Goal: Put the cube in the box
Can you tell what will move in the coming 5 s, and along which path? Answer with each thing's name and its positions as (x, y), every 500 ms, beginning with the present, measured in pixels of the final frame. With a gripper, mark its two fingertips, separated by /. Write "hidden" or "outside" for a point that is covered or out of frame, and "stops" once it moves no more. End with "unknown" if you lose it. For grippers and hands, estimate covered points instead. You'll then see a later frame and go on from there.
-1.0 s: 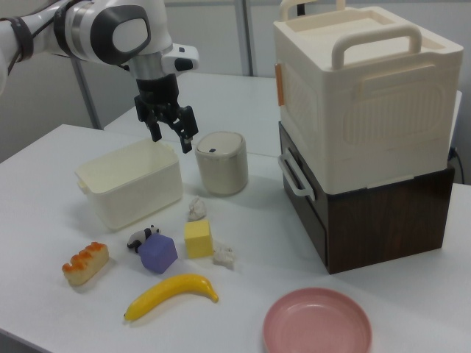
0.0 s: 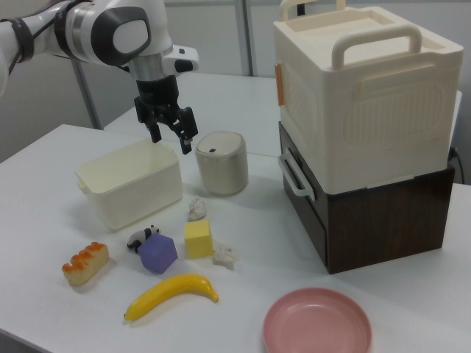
yellow cube: (198, 238) (198, 238) (198, 238) (198, 238) (198, 238) (196, 238) (195, 237) (196, 237) (187, 225) (153, 181) (122, 144)
robot gripper: (156, 141)/(186, 152) (152, 147)/(185, 156) (147, 153)/(184, 161) (160, 173)/(198, 175) (173, 194)/(212, 189) (177, 215)/(213, 212) (179, 231)/(213, 230) (181, 232)/(210, 230) (174, 220)/(199, 220) (141, 175)/(162, 178) (113, 134)/(132, 140)

